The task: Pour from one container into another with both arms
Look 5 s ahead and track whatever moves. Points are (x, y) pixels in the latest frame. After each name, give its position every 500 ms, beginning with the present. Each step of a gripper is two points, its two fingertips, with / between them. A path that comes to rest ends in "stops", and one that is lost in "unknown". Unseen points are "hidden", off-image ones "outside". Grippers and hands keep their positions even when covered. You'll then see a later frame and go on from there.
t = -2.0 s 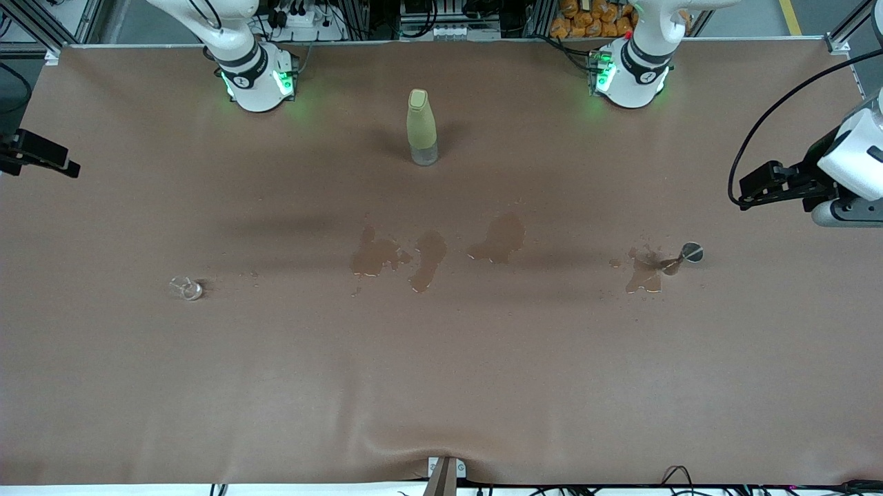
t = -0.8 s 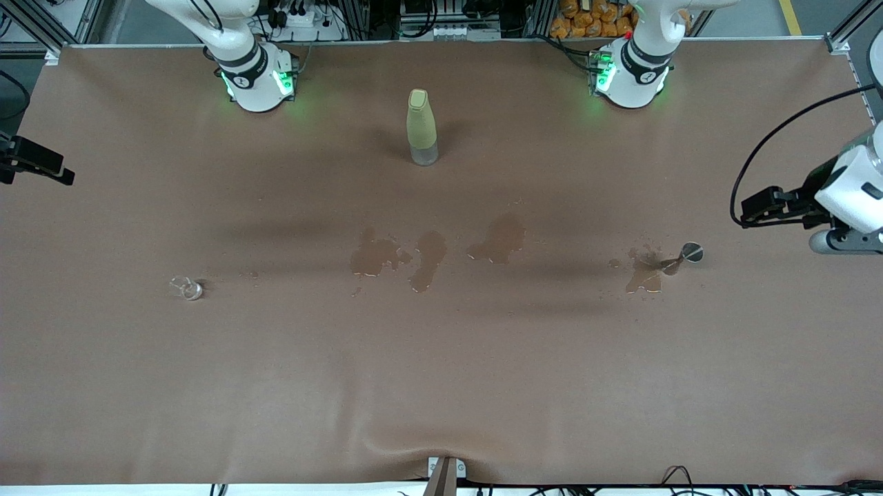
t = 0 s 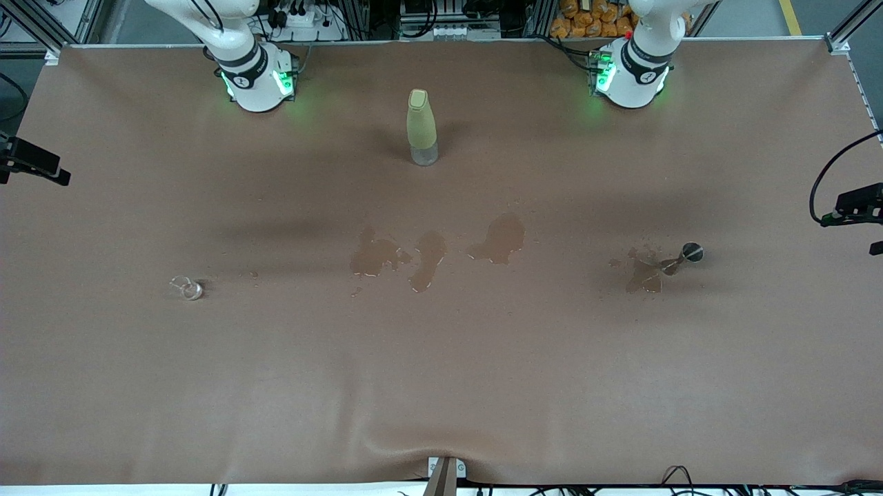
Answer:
robot's left gripper: (823, 225)/(868, 250) (805, 233)/(831, 268) (772, 236)/(782, 274) (737, 240)/(739, 278) (718, 240)/(717, 277) (707, 238)/(704, 275) (695, 241)/(693, 278) (689, 243)/(688, 280) (684, 242)/(684, 279) (680, 243)/(680, 276) (677, 249)/(677, 271)
robot's right gripper: (10, 179)/(68, 180) outside/(53, 178) outside/(17, 165) outside outside outside (7, 248)/(21, 205) (81, 278)/(92, 240) (126, 293)/(138, 259) (149, 299)/(162, 267) (164, 298)/(178, 266)

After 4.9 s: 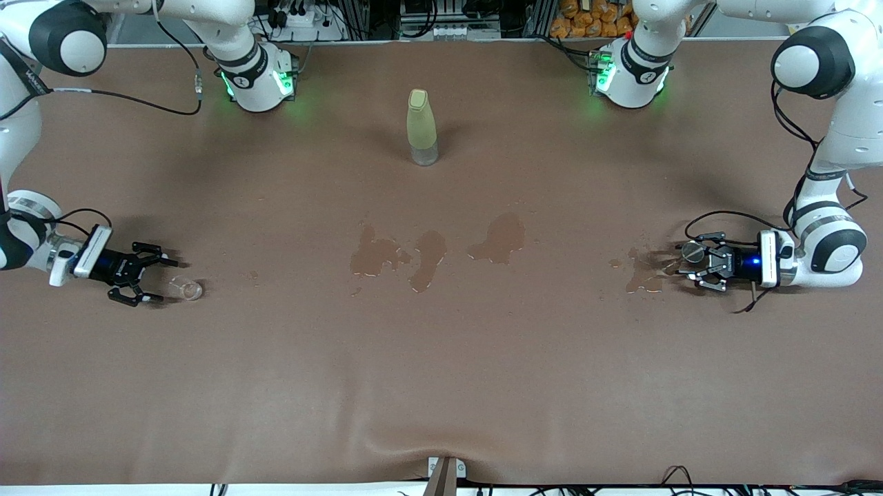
metal jigger: (683, 258) (683, 258) (683, 259) (685, 260) (687, 262) (690, 265) (687, 270) (682, 276) (676, 282) (672, 287) (666, 290)
robot's left gripper: (677, 248)/(677, 271) (677, 250)/(677, 269) (674, 254)/(675, 264) (675, 256)/(675, 264) (675, 259)/(675, 267) (681, 263)/(682, 271) (683, 264)/(683, 273) (674, 272)/(675, 280) (665, 280)/(665, 289) (664, 284)/(665, 293) (661, 288)/(662, 297)
robot's right gripper: (163, 299)/(177, 266) (163, 297)/(179, 266) (171, 299)/(187, 268) (179, 306)/(196, 274) (188, 311)/(205, 279) (190, 314)/(208, 282) (195, 311)/(208, 288) (203, 304)/(206, 298) (212, 297)/(215, 291) (218, 288)/(220, 282) (220, 287)/(222, 280)

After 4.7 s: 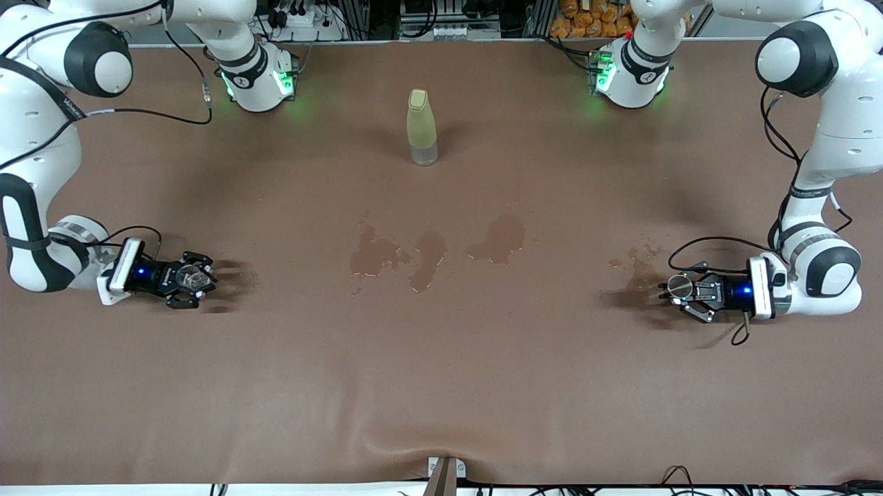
small clear glass beaker: (193, 278) (196, 272) (202, 260) (219, 237) (235, 222) (254, 221) (282, 222) (318, 222) (355, 222) (395, 216) (403, 212)
metal jigger: (671, 289) (663, 291) (643, 295) (576, 300) (508, 298) (463, 290) (441, 280) (430, 273) (418, 266) (413, 263) (414, 259)
robot's left gripper: (661, 287)/(661, 296) (663, 289)/(664, 298) (636, 291)/(636, 300) (565, 301)/(566, 311) (492, 297)/(492, 306) (454, 292)/(455, 301) (427, 278)/(428, 287) (418, 269)/(418, 278) (414, 267)/(414, 275) (408, 264)/(409, 272) (410, 260)/(411, 268)
robot's right gripper: (219, 288)/(221, 281) (222, 285)/(223, 277) (228, 265)/(229, 256) (256, 241)/(257, 232) (261, 229)/(262, 221) (287, 226)/(287, 217) (311, 230)/(311, 221) (353, 232)/(354, 224) (385, 231)/(386, 223) (425, 227)/(427, 219) (432, 225)/(435, 218)

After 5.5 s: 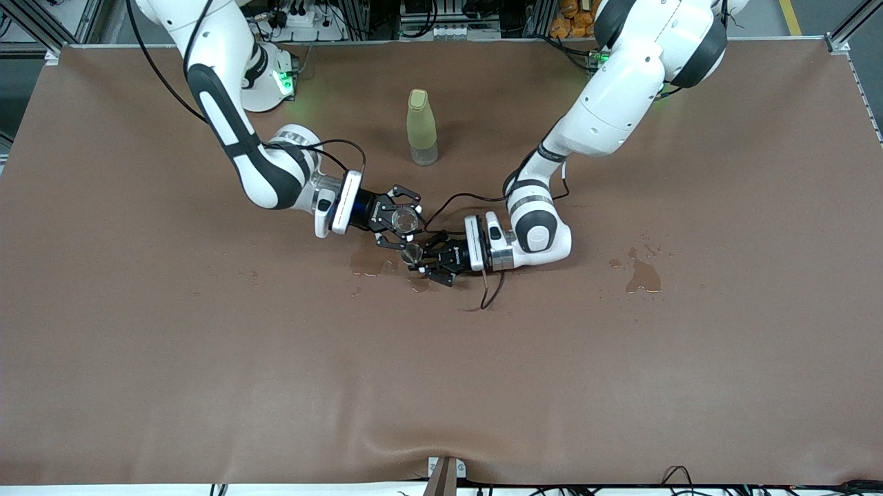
small clear glass beaker: (406, 219) (410, 219) (414, 219) (416, 218) (418, 219) stops
robot's right gripper: (434, 231)/(436, 224) (440, 229)/(442, 221) (441, 231)/(443, 224) (445, 227)/(447, 219) (447, 227)/(449, 220) (447, 229)/(449, 222) (447, 229)/(449, 222) (451, 225)/(452, 219) (451, 225)/(452, 219) (456, 220)/(457, 215) (456, 220)/(457, 215)

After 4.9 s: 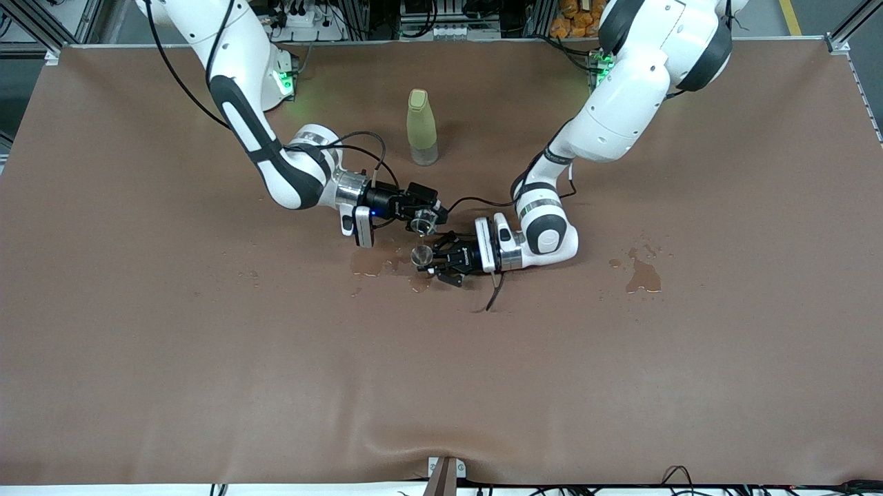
small clear glass beaker: (424, 222) (424, 223) (424, 225) (424, 226) (424, 226) (425, 227) (425, 229) (422, 226) (358, 228) (290, 230) (238, 234)
metal jigger: (422, 260) (424, 257) (424, 255) (424, 255) (425, 255) (424, 255) (424, 255) (425, 252) (476, 263) (529, 275) (576, 282)
robot's left gripper: (416, 261)/(417, 269) (418, 258)/(419, 266) (417, 256)/(419, 264) (418, 256)/(419, 264) (418, 255)/(419, 263) (417, 255)/(418, 263) (417, 254)/(418, 263) (418, 252)/(419, 260) (432, 266)/(434, 274) (491, 290)/(493, 298) (588, 279)/(589, 288)
robot's right gripper: (456, 220)/(457, 215) (456, 221)/(457, 217) (457, 220)/(457, 217) (457, 220)/(457, 217) (457, 221)/(457, 218) (457, 221)/(457, 219) (458, 220)/(457, 219) (456, 220)/(456, 218) (405, 243)/(406, 236) (317, 241)/(317, 233) (263, 237)/(263, 229)

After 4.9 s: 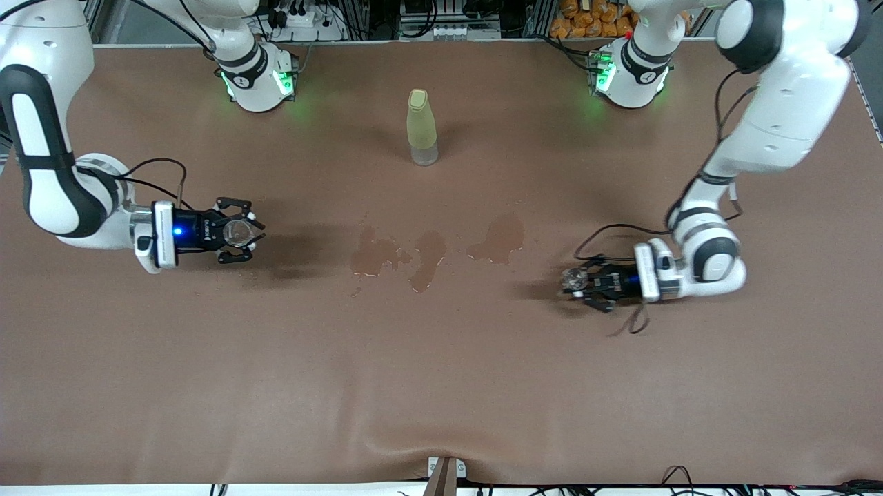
small clear glass beaker: (240, 231) (232, 242) (223, 252) (217, 262) (221, 269) (223, 272) stops
metal jigger: (568, 284) (597, 276) (626, 268) (651, 262) (654, 261) (655, 261) (655, 261) (656, 262) (658, 262) stops
robot's left gripper: (566, 282)/(568, 291) (612, 268)/(613, 276) (646, 260)/(647, 268) (641, 259)/(642, 267) (645, 259)/(647, 267) (646, 260)/(647, 268) (646, 260)/(647, 268) (647, 260)/(649, 270) (650, 260)/(652, 270) (654, 257)/(657, 269) (658, 256)/(660, 269)
robot's right gripper: (271, 236)/(271, 228) (246, 247)/(247, 239) (245, 261)/(246, 254) (241, 275)/(243, 269) (247, 280)/(248, 274) (250, 284)/(251, 278) (242, 294)/(247, 271) (211, 297)/(218, 267) (167, 293)/(174, 258) (118, 280)/(128, 243) (55, 247)/(77, 212)

